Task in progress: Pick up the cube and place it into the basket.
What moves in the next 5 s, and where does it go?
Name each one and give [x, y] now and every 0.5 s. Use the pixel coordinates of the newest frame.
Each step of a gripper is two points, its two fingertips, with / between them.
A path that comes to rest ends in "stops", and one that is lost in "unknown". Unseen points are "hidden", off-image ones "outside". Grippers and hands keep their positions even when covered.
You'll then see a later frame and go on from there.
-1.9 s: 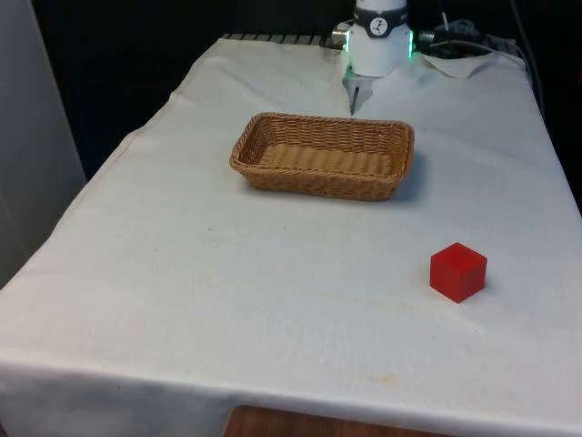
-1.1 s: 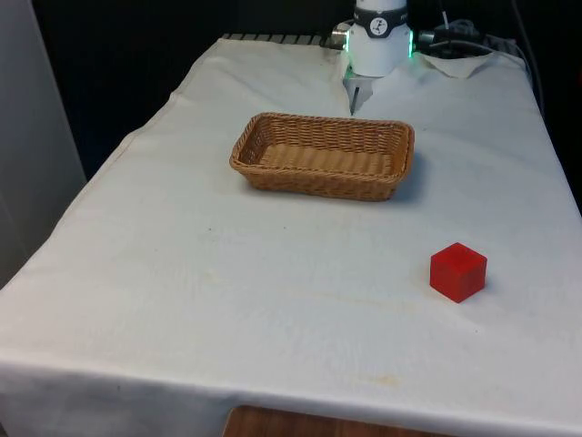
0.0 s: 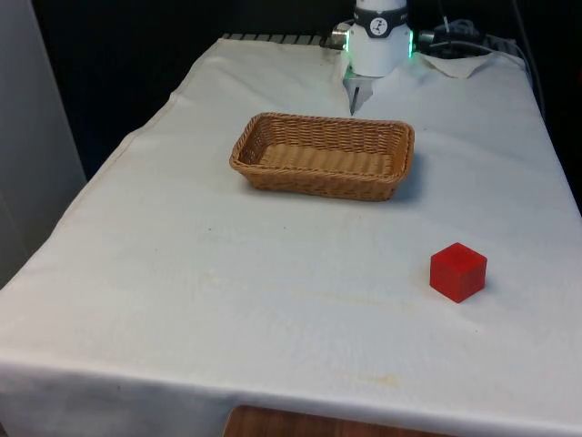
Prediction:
black two-finger gripper: outside outside [407, 21]/[494, 26] [422, 56]/[508, 64] [435, 93]/[520, 104] [445, 129]/[530, 145] [454, 157]/[536, 179] [460, 184]/[539, 211] [457, 203]/[533, 231] [453, 220]/[524, 250] [428, 238]/[493, 269]

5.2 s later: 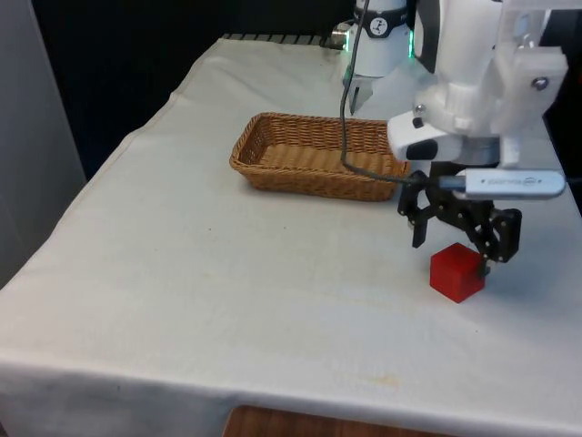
red cube: [458, 272] [457, 272] [457, 272] [457, 272] [454, 273] [453, 271] [458, 246] [464, 209] [470, 168] [476, 120] [481, 73]
black two-finger gripper: [416, 246]/[479, 277] [410, 256]/[470, 288] [421, 257]/[482, 292] [424, 262]/[483, 297] [431, 270]/[475, 298] [438, 271]/[472, 293] [442, 247]/[478, 269] [448, 211]/[486, 233] [452, 171]/[493, 193] [455, 127]/[500, 146] [457, 82]/[507, 99]

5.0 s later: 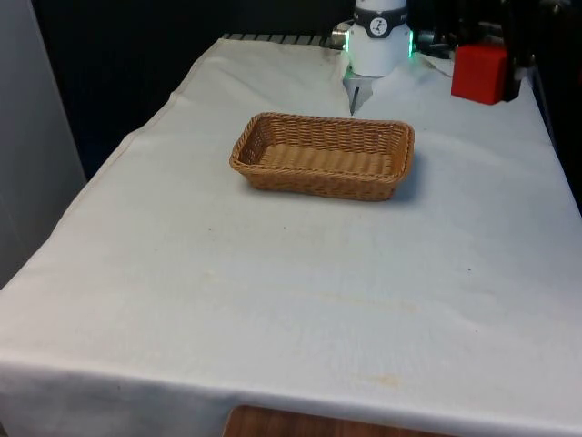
red cube: [481, 73] [479, 25] [469, 25] [460, 20] [450, 15] [439, 11] [439, 14] [454, 24] [466, 37] [454, 46] [442, 56]
black two-finger gripper: [457, 82]/[507, 99] [455, 35]/[507, 49] [445, 35]/[497, 49] [436, 31]/[487, 44] [426, 26]/[477, 38] [417, 22]/[466, 32] [415, 25]/[464, 35] [431, 36]/[478, 44] [444, 47]/[489, 55] [433, 56]/[476, 64] [421, 66]/[463, 73]

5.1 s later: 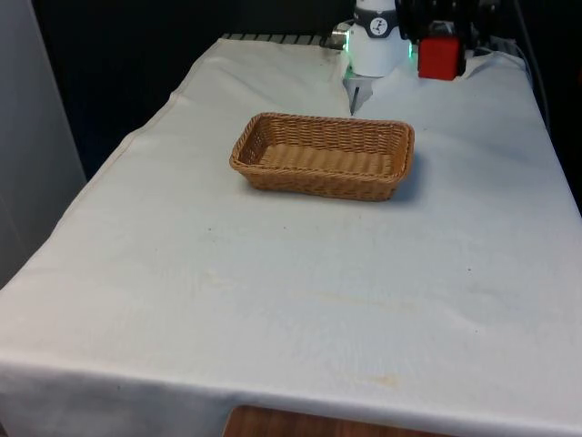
red cube: [439, 58] [429, 71] [401, 78] [377, 84] [355, 93] [332, 104] [327, 110] [326, 117] [322, 131] [319, 145] [318, 151]
black two-finger gripper: [419, 67]/[460, 75] [410, 79]/[449, 87] [384, 85]/[421, 93] [361, 91]/[397, 99] [339, 99]/[374, 108] [316, 109]/[350, 118] [311, 114]/[345, 124] [310, 120]/[344, 129] [307, 134]/[340, 144] [304, 148]/[336, 158] [299, 152]/[340, 162]

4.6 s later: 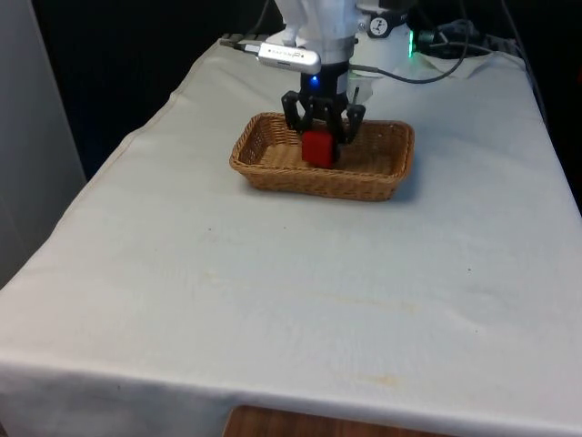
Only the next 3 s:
black two-finger gripper: [304, 151]/[336, 161] [298, 152]/[341, 162] [295, 148]/[345, 161] [296, 129]/[346, 142] [296, 128]/[348, 139] [294, 109]/[349, 119] [292, 97]/[349, 106]

